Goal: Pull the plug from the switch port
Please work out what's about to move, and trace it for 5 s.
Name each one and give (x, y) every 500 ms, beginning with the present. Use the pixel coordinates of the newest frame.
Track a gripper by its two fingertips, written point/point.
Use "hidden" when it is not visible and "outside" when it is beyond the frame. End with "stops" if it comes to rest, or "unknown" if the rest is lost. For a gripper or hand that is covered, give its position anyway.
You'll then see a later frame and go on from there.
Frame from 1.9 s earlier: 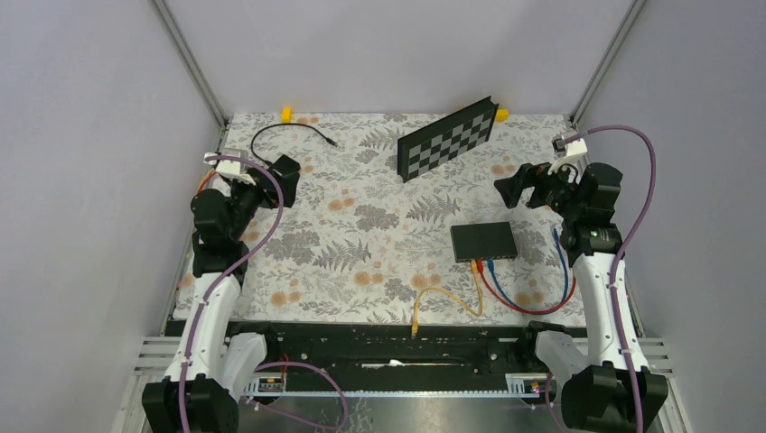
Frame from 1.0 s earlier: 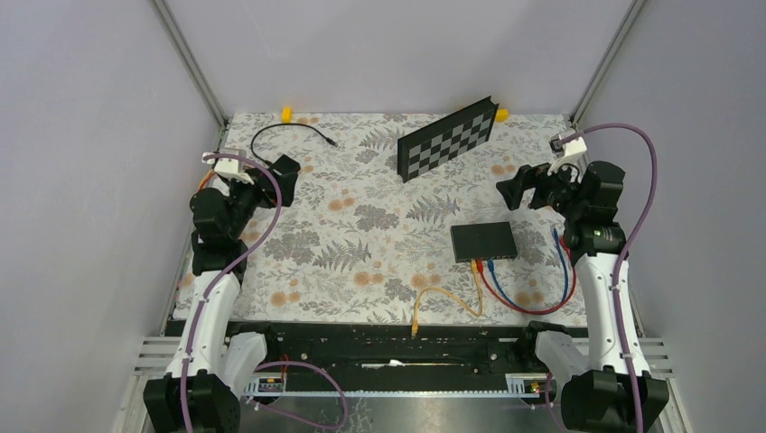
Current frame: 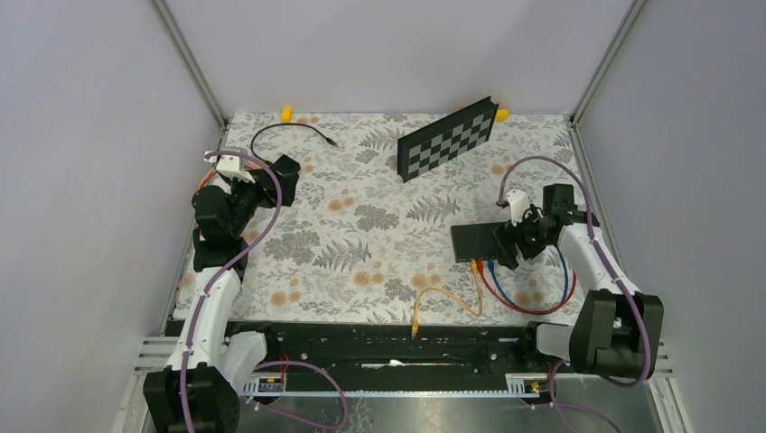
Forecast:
black network switch: (483, 242) (483, 242) (457, 239) (423, 229) (423, 228) (423, 228) (423, 228) (423, 228) (421, 228) (423, 232) (424, 233)
blue ethernet cable: (536, 280) (536, 280) (520, 277) (487, 256) (486, 256) (486, 256) (486, 256) (486, 256) (488, 247) (492, 236) (493, 233)
red ethernet cable: (534, 285) (534, 285) (519, 281) (485, 261) (485, 261) (485, 261) (485, 261) (485, 261) (488, 253) (493, 241) (494, 237)
yellow ethernet cable: (450, 298) (450, 298) (440, 298) (418, 292) (418, 292) (418, 292) (418, 292) (418, 292) (425, 289) (455, 289) (464, 289)
robot's left gripper: (265, 170)/(296, 173) (266, 170)/(297, 173) (266, 170)/(297, 174) (272, 173)/(303, 176) (338, 199)/(361, 219) (373, 214)/(391, 235) (385, 216)/(403, 234) (390, 216)/(407, 234) (393, 226)/(408, 244) (397, 245)/(408, 268) (396, 233)/(411, 258)
robot's right gripper: (499, 261)/(522, 244) (505, 272)/(522, 257) (483, 256)/(492, 242) (438, 234)/(447, 213) (440, 210)/(460, 191) (462, 237)/(484, 225) (457, 252)/(475, 243) (445, 250)/(459, 242) (436, 239)/(448, 233) (447, 229)/(459, 226) (450, 237)/(459, 235)

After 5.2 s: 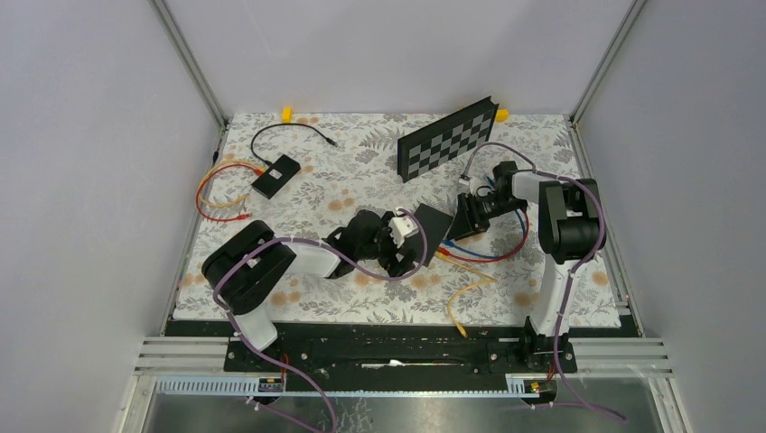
robot's left gripper: (401, 240)/(415, 266) (401, 240)/(419, 264) (402, 240)/(420, 264) (400, 239)/(419, 264) (400, 239)/(419, 264) (400, 240)/(419, 264) (400, 240)/(419, 264) (400, 240)/(419, 264) (401, 229)/(418, 256) (421, 229)/(434, 259) (416, 237)/(426, 264)

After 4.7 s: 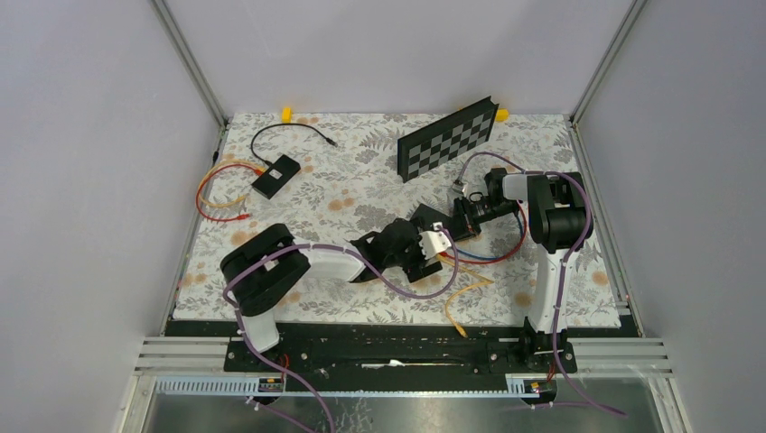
blue ethernet cable: (493, 233) (493, 233) (493, 233) (493, 233) (493, 232) (493, 231) (493, 231) (494, 231) (498, 227) (496, 214) (481, 213)
robot's left gripper: (418, 237)/(430, 266) (417, 236)/(428, 260) (419, 236)/(431, 257) (418, 236)/(431, 256) (419, 235)/(432, 255) (419, 235)/(432, 255) (419, 235)/(433, 255) (419, 234)/(433, 255) (419, 234)/(433, 255) (408, 223)/(425, 248) (428, 213)/(446, 232)
robot's right gripper: (441, 241)/(443, 242) (441, 239)/(442, 240) (442, 239)/(443, 239) (441, 241)/(442, 241) (443, 239)/(444, 239) (443, 239)/(444, 240) (444, 239)/(445, 239) (445, 241)/(446, 242) (457, 233)/(458, 233) (454, 198)/(454, 198) (440, 185)/(441, 185)

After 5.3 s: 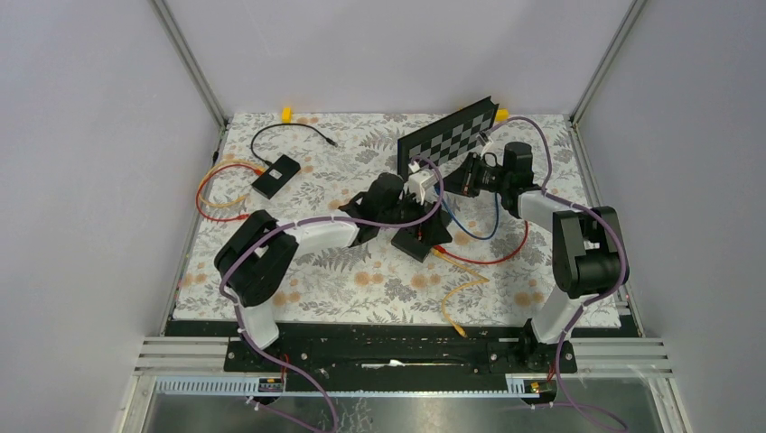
blue ethernet cable: (473, 213) (464, 213) (454, 213) (444, 213) (417, 200) (394, 189) (376, 179) stops
robot's left gripper: (435, 225)/(452, 238) (446, 219)/(459, 225) (453, 211)/(456, 212) (417, 193)/(417, 193) (344, 161)/(344, 161) (334, 160)/(337, 161) (355, 152)/(369, 157) (339, 150)/(365, 159) (329, 173)/(356, 184) (375, 215)/(389, 241) (389, 231)/(403, 257)
robot's right gripper: (436, 185)/(437, 185) (435, 182)/(436, 183) (436, 183)/(436, 183) (445, 176)/(454, 179) (453, 179)/(464, 178) (455, 180)/(467, 179) (456, 181)/(468, 180) (457, 182)/(469, 181) (458, 188)/(471, 187) (459, 218)/(471, 215) (447, 241)/(456, 241)

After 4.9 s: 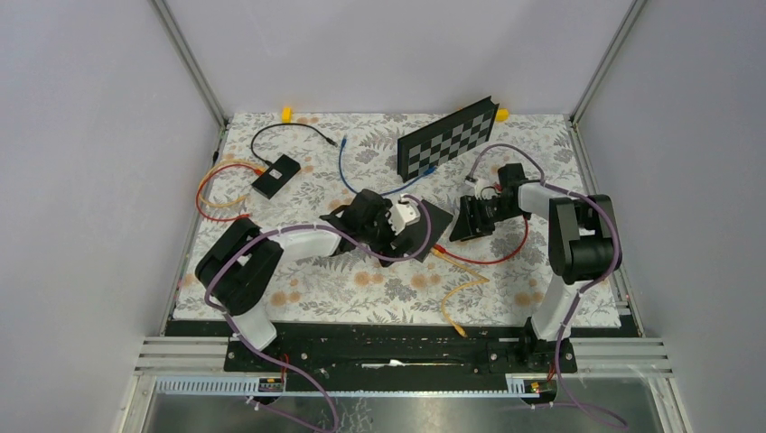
robot's left gripper: (389, 230)/(402, 257) (389, 233)/(405, 258) (393, 233)/(410, 257) (393, 233)/(410, 257) (394, 233)/(411, 257) (394, 233)/(412, 257) (395, 234)/(412, 258) (392, 237)/(408, 263) (397, 238)/(410, 268) (412, 235)/(425, 265) (413, 233)/(426, 262)
robot's right gripper: (449, 239)/(459, 239) (436, 247)/(444, 246) (432, 247)/(437, 247) stops

